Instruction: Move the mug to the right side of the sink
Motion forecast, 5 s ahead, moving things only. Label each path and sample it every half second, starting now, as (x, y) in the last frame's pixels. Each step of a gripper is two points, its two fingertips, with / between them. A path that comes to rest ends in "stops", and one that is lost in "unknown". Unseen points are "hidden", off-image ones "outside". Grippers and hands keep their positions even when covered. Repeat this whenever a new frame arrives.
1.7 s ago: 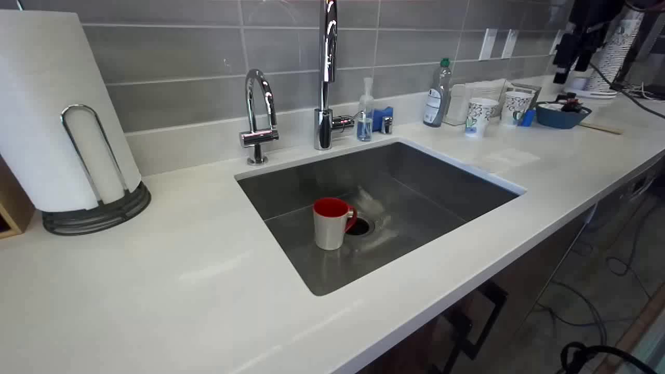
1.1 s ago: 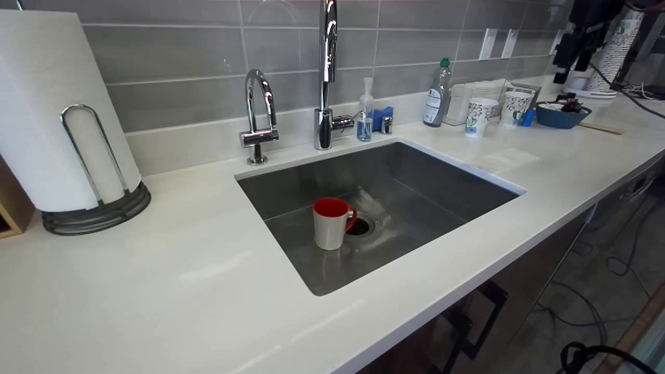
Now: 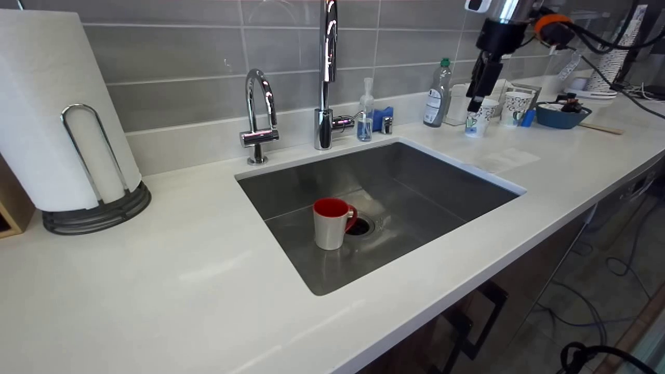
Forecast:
gripper: (471, 97)/(472, 110) (436, 119)/(449, 133) (407, 131)/(425, 144) (407, 131)/(425, 144) (394, 160)/(413, 173) (374, 181)/(392, 195) (357, 192)/(375, 207) (353, 201)/(372, 215) (352, 203)/(371, 217) (350, 209)/(366, 221) (353, 215)/(360, 221)

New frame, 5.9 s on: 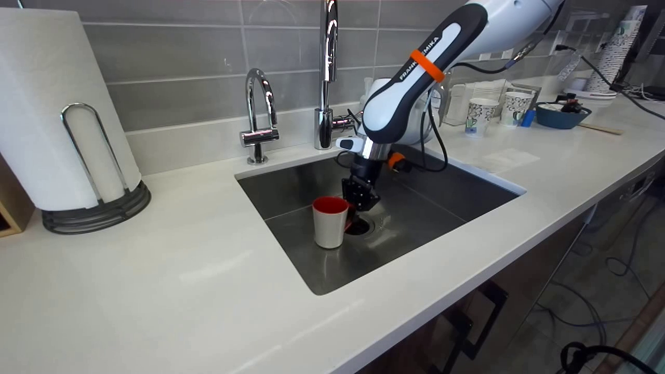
gripper: (350, 219)/(355, 222) (350, 218)/(354, 221) (347, 208)/(351, 211) (348, 203)/(351, 206) (352, 207)/(356, 210) (357, 218)/(361, 221) (350, 221)/(355, 224) (349, 218)/(361, 226) (349, 211)/(367, 225) (355, 217)/(364, 225) (353, 215)/(363, 223)

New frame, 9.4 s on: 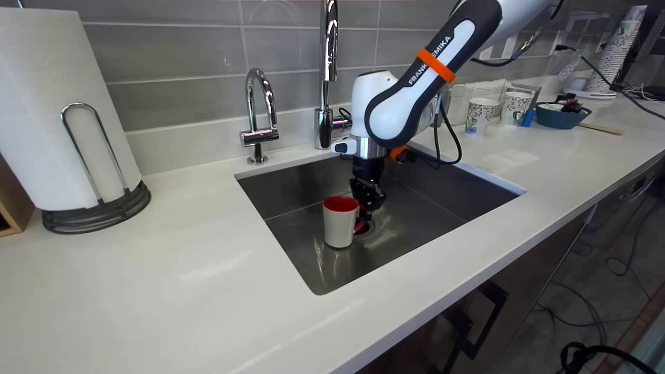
white mug with red interior and handle: (342, 220) (343, 214) (347, 210) (352, 211) (351, 211) (345, 208) (335, 203) (329, 204) (329, 210) (331, 214) (334, 217)
gripper: (364, 217)/(368, 220) (362, 207)/(366, 210) (362, 198)/(365, 201) (362, 197)/(365, 200) (361, 197)/(364, 200) (352, 193)/(355, 196) (338, 188)/(340, 191) (330, 187)/(332, 190) (330, 195)/(332, 199) (331, 201)/(333, 205) (335, 203)/(337, 207)

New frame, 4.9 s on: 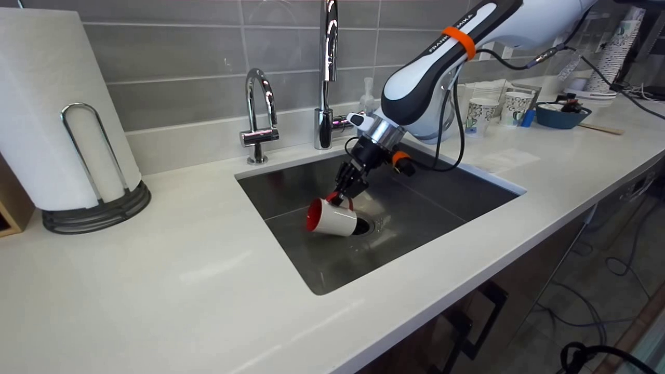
white mug with red interior and handle: (332, 217) (340, 217) (345, 216) (351, 213) (356, 211) (362, 209) (373, 207) (381, 208) (389, 209) stops
gripper: (334, 202)/(336, 206) (342, 205)/(344, 209) (349, 203)/(351, 206) (368, 208)/(370, 212) (378, 212)/(380, 216) (381, 208)/(383, 211) (397, 204)/(398, 207) (407, 207)/(409, 210) (413, 209)/(415, 213) (410, 195)/(417, 208) (418, 175)/(426, 192)

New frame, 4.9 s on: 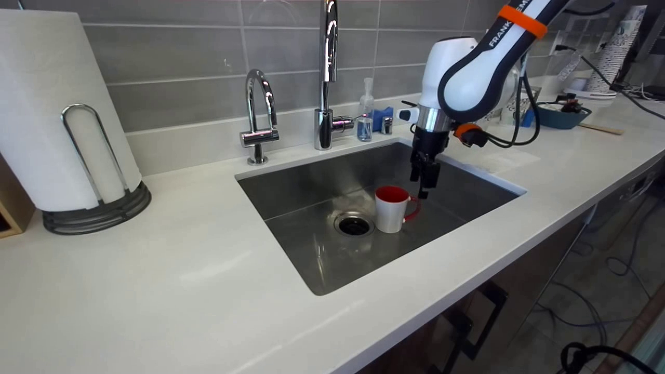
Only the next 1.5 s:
gripper: (414, 181)/(422, 198) (432, 159)/(437, 175) (433, 135)/(430, 151) (426, 140)/(424, 155)

